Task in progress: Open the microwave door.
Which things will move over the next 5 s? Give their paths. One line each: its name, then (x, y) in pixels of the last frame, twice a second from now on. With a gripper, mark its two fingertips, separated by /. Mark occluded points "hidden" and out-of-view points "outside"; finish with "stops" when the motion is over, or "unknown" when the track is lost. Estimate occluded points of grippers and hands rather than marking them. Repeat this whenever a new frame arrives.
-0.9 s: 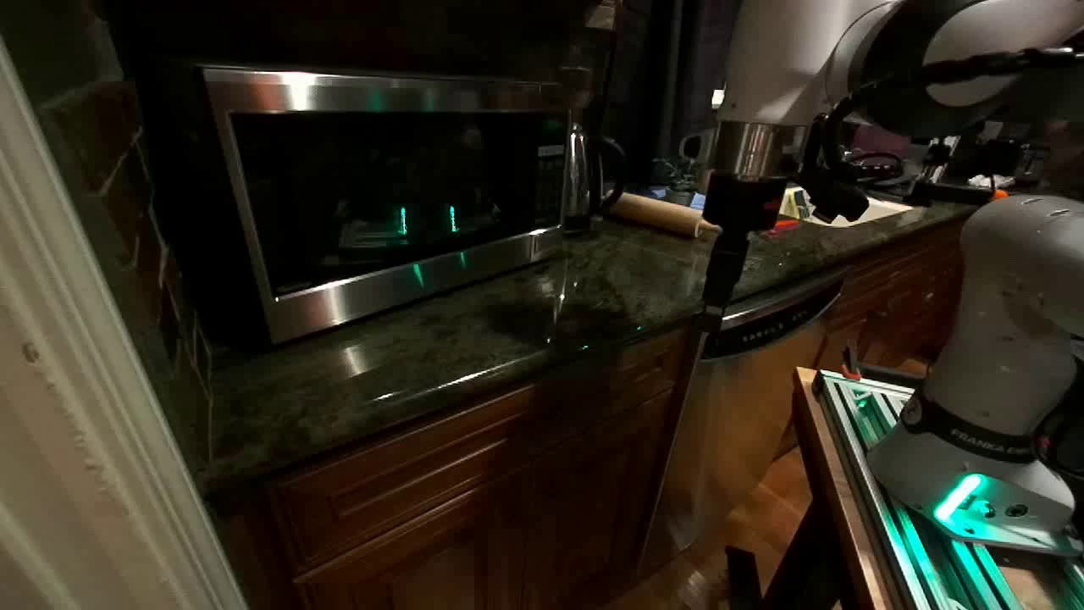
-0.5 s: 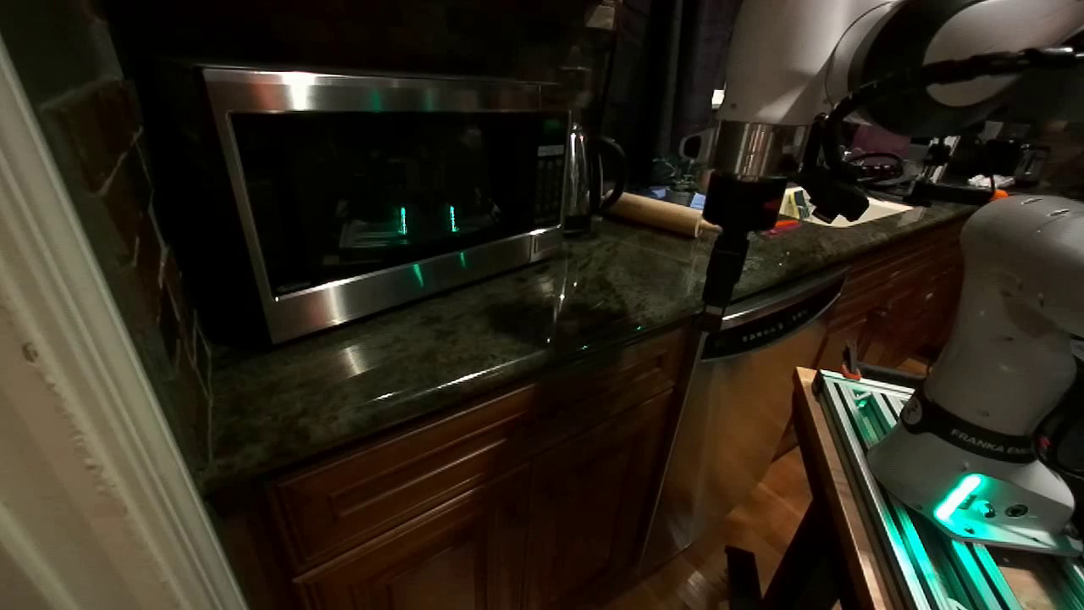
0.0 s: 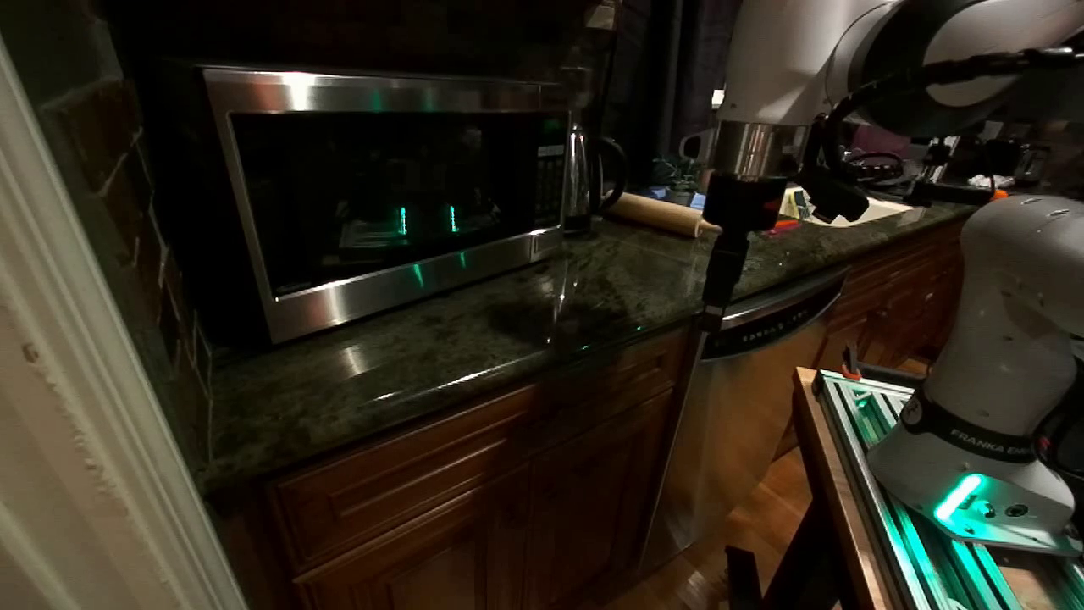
gripper: (721, 301)/(711, 329) (721, 301)/(711, 329) (702, 290)/(685, 316) (636, 263)/(609, 280) (616, 248)/(605, 253) (614, 251)/(614, 251) (613, 249)/(612, 249) (598, 239)/(598, 239) (584, 241)/(583, 241) (572, 248)/(571, 248) (557, 250)/(557, 250)

